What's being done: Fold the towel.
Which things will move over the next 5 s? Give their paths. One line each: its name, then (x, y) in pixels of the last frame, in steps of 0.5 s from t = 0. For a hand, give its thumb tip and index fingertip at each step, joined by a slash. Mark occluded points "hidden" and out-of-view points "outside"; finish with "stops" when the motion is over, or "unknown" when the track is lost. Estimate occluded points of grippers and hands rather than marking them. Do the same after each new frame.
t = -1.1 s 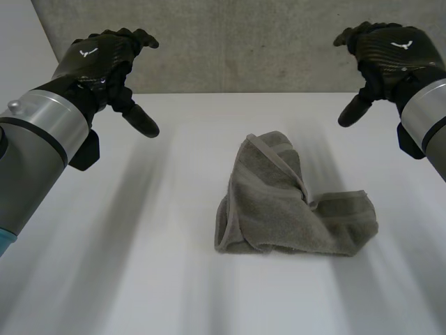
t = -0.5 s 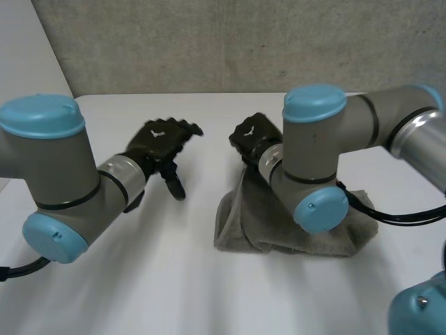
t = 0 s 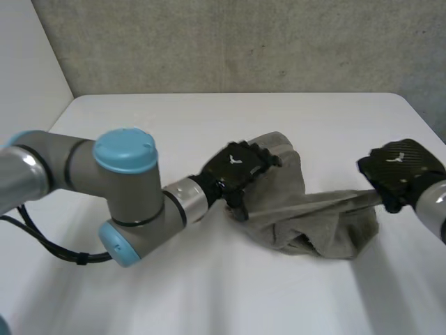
gray towel: (300, 206) (312, 185) (295, 99) (247, 138) (220, 165) (215, 176) (224, 175) (234, 175) (213, 52) (216, 140) (232, 175)
left robot hand: (244, 217)/(279, 164) (230, 187)/(263, 151) (194, 39)/(203, 23) (155, 139)/(172, 106) (150, 205)/(170, 167) (133, 208)/(154, 173) (108, 171)/(128, 141) (83, 133)/(101, 110) outside (90, 154)/(103, 133) (76, 181)/(93, 152)
right robot hand: (391, 209)/(373, 188) (431, 210)/(415, 190) outside (357, 124)/(341, 105) (372, 178)/(359, 159) (382, 177)/(369, 159) (390, 141)/(374, 124) (397, 105)/(379, 89) outside (358, 151)/(340, 131) (413, 167)/(395, 146)

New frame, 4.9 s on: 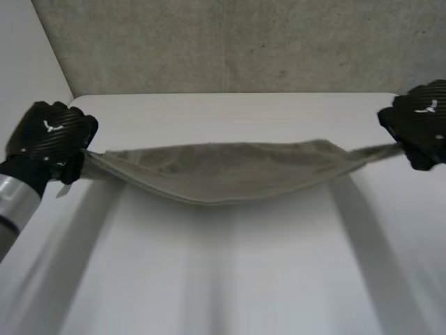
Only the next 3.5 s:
gray towel: (230, 169) (240, 201) (231, 200) (246, 200) (261, 201) (269, 202) (249, 206) (237, 208)
left robot hand: (70, 179)/(86, 149) (100, 186)/(118, 161) (120, 192)/(140, 139) (121, 200)/(139, 142) (122, 207)/(138, 144) (129, 213)/(145, 148) (162, 209)/(187, 154) (182, 207)/(211, 157)
right robot hand: (419, 165)/(400, 143) (392, 175)/(375, 159) (358, 179)/(336, 133) (339, 171)/(320, 132) (321, 162)/(305, 132) (307, 166)/(291, 139) (310, 222)/(285, 180) (311, 255)/(282, 204)

